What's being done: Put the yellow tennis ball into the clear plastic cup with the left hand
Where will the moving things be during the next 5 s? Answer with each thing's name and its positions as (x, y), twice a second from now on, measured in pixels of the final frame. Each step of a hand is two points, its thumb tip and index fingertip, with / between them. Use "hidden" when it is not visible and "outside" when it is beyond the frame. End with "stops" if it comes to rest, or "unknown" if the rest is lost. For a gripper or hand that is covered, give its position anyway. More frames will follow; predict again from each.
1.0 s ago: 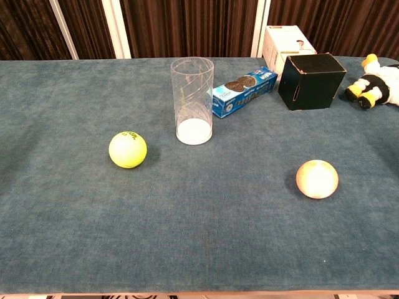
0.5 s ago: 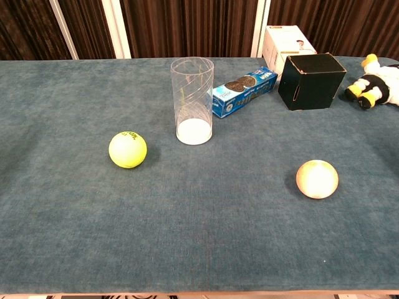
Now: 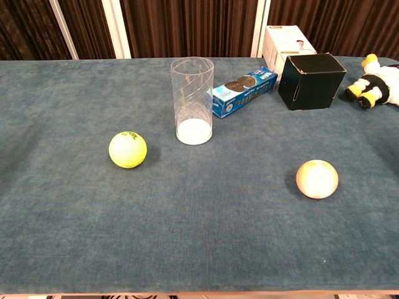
yellow tennis ball: (128, 149) (128, 149) (128, 149) (128, 149) (130, 150) (132, 150) (131, 139) (123, 67) (142, 13) (182, 30) (192, 74)
left hand: outside outside (65, 147)/(90, 85) (105, 163)/(127, 109) (123, 164)/(143, 124) (129, 169)/(145, 135) (130, 159)/(145, 125) (125, 90)/(139, 55) (146, 36)/(159, 1) (184, 53)/(194, 9) (192, 67)/(203, 19)

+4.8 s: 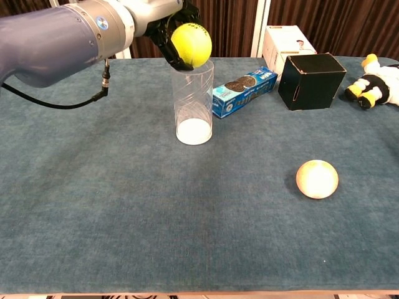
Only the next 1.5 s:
yellow tennis ball: (191, 45) (193, 116) stops
left hand: (192, 68)/(199, 22) (193, 65)/(210, 14) outside outside

